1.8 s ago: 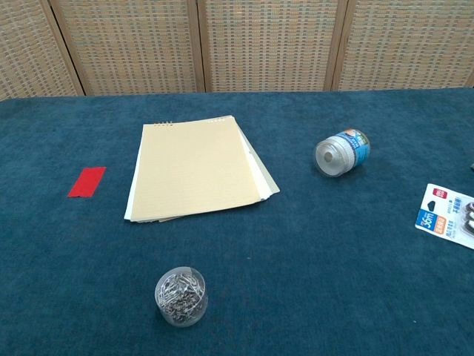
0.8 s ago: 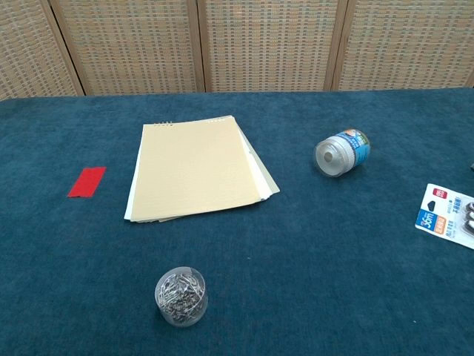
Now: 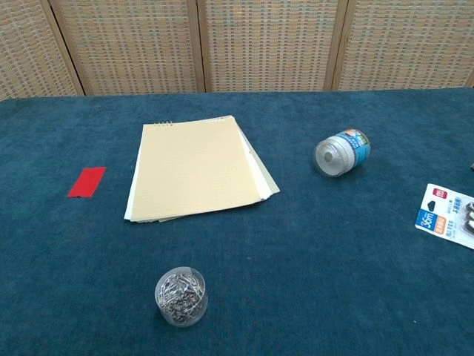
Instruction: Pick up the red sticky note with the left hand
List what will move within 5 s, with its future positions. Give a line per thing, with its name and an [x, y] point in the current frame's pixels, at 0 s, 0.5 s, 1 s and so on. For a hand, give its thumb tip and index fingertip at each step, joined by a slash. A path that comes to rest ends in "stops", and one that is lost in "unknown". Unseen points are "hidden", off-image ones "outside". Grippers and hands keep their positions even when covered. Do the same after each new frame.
left robot hand: outside outside [3, 189]/[26, 126] [20, 199]/[46, 140] [40, 194]/[62, 141] [58, 200]/[80, 149] [69, 198]/[92, 149] [78, 197]/[100, 152] [82, 195]/[103, 150] [84, 183]/[104, 135] [87, 175]/[107, 126]

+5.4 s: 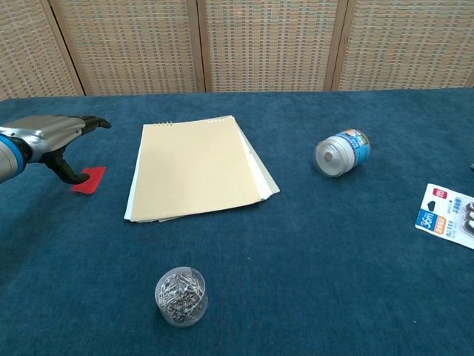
left robot hand: [89, 176]/[110, 126] [77, 186]/[89, 166] [69, 188]/[79, 174] [67, 191]/[76, 178] [75, 194]/[82, 184] [78, 195]/[85, 185] [78, 195]/[84, 187] [79, 194]/[83, 188] [79, 191]/[81, 187] [75, 187]/[76, 182] [74, 177]/[74, 173]

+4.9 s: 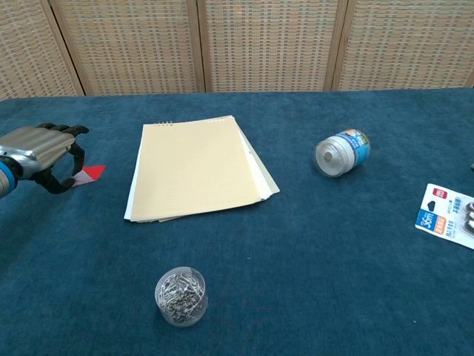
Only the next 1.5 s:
red sticky note: [87, 175] [82, 163] [79, 148] [85, 134]
left robot hand: [74, 180]/[74, 176] [72, 157]/[73, 154] [67, 136]/[67, 133] [72, 122]/[73, 118]

